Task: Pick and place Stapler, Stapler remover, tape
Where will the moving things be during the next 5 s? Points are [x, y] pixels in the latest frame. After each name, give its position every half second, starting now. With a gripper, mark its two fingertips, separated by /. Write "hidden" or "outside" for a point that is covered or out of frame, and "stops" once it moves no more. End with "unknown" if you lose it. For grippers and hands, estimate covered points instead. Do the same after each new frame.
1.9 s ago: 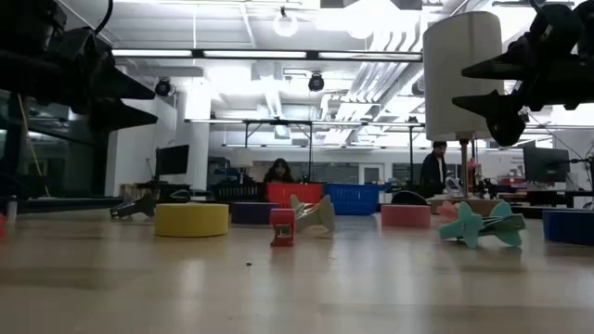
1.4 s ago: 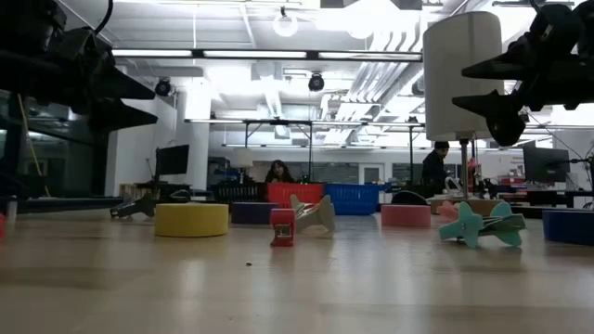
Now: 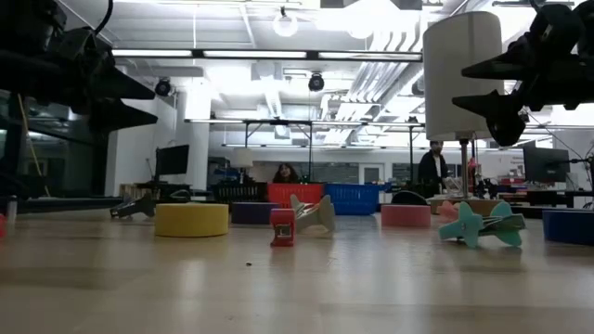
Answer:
robot's right gripper: [460, 78]/[453, 103] [460, 78]/[453, 103] [460, 78]/[453, 103] [460, 78]/[453, 103] [456, 52]/[450, 76] [434, 5]/[430, 33] [420, 32]/[423, 56] [451, 107]/[466, 117] [466, 156]/[485, 157] [463, 200]/[481, 196] [455, 221]/[471, 214]

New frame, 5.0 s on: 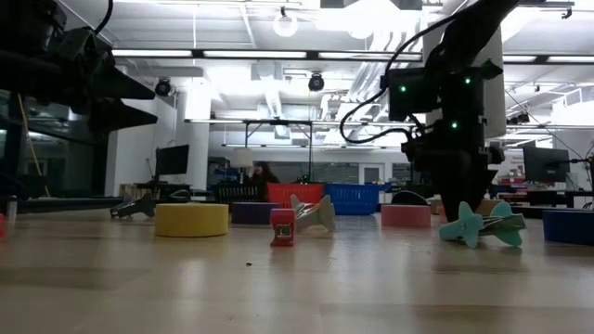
pink staple remover: [450, 212] hidden hidden hidden hidden hidden [388, 154] [367, 158] [350, 161] hidden hidden
robot's right gripper: [455, 221]/[471, 214] [441, 223]/[454, 216] [442, 223]/[454, 218] [447, 222]/[453, 220] [447, 216]/[452, 215] [414, 187]/[420, 189] [370, 150]/[376, 152] [345, 158]/[352, 160] [338, 164]/[346, 165] [342, 181]/[350, 182] [337, 194]/[345, 196]

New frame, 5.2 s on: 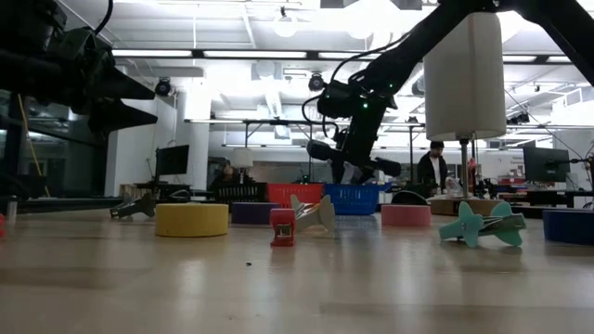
blue tape roll: [575, 226] [575, 226] [575, 226] [575, 226] [575, 226] [575, 226] [575, 226] [575, 226] [575, 226] [578, 225] [534, 200]
robot's right gripper: [336, 194]/[346, 197] [331, 193]/[348, 197] [330, 185]/[350, 190] [323, 160]/[342, 167] [318, 128]/[333, 139] [358, 116]/[367, 131] [496, 143]/[505, 160] [580, 191]/[592, 199] outside outside [570, 227]/[574, 227]

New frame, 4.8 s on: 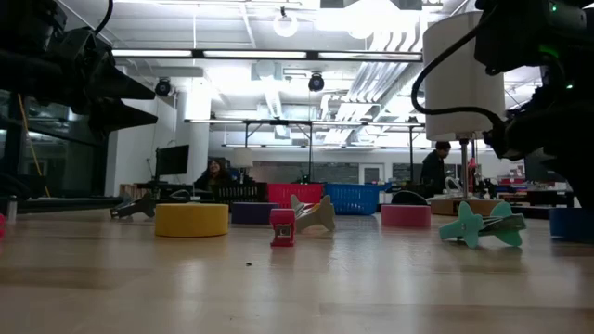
blue tape roll: [581, 224] [453, 153] [316, 51] [295, 32] [290, 27] [291, 33] [292, 38] [291, 40] [286, 45] [283, 50] [279, 54]
robot's left gripper: [157, 122]/[154, 101] [157, 122]/[154, 101] [156, 122]/[154, 95] [165, 44]/[148, 1] [201, 29]/outside [263, 35]/outside [286, 30]/outside [286, 31]/outside [286, 37]/outside [285, 41]/outside [285, 44]/[285, 4]
robot's right gripper: outside [438, 169]/[442, 171] [316, 64]/[318, 68] [292, 43]/[294, 47] [288, 43]/[290, 47] [290, 46]/[291, 50] [292, 52]/[293, 56] [293, 54]/[295, 57] [283, 62]/[285, 66] [286, 68]/[288, 72] [280, 70]/[282, 73]

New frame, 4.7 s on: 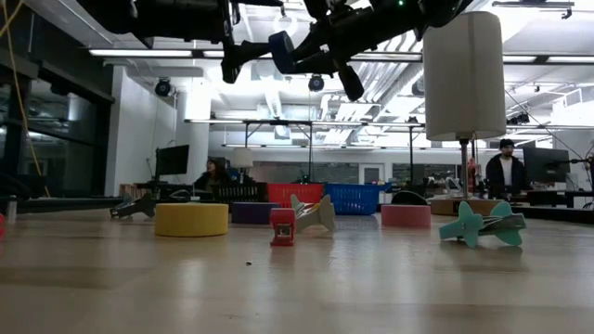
blue tape roll: [282, 52] [278, 55] [277, 56] [271, 56] [270, 65] [245, 107] [234, 140] [240, 164] [239, 183] hidden hidden
robot's left gripper: [285, 43]/[285, 2] [285, 45]/[285, 5] [282, 44]/[283, 31] [281, 43]/[281, 38] [280, 58]/[281, 53] [247, 118]/[249, 114] [240, 145]/[242, 142] [248, 159]/[250, 158] [243, 182]/[245, 182] stops
robot's right gripper: [285, 68]/[287, 72] [279, 73]/[281, 76] [279, 74]/[281, 78] [275, 68]/[279, 77] [294, 61]/[301, 79] [345, 63]/[354, 77] [370, 64]/[380, 76] stops

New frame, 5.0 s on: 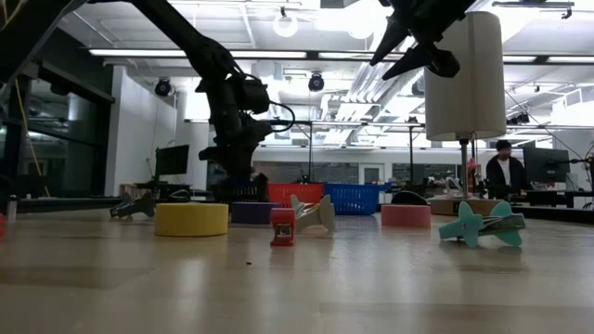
robot's left gripper: [240, 184]/[247, 181] [238, 185]/[250, 180] [233, 181]/[244, 174] [247, 154]/[257, 148] [243, 152]/[255, 148] [246, 149]/[257, 146] [226, 188]/[238, 185] [238, 188]/[253, 186] [233, 209]/[249, 207] [235, 219]/[251, 218] [237, 219]/[240, 219]
robot's right gripper: [372, 68]/[382, 79] [371, 67]/[382, 79] [371, 66]/[382, 79] [376, 70]/[386, 82] [382, 72]/[392, 84] [387, 71]/[397, 83] [395, 57]/[405, 69] [399, 51]/[409, 64] stops

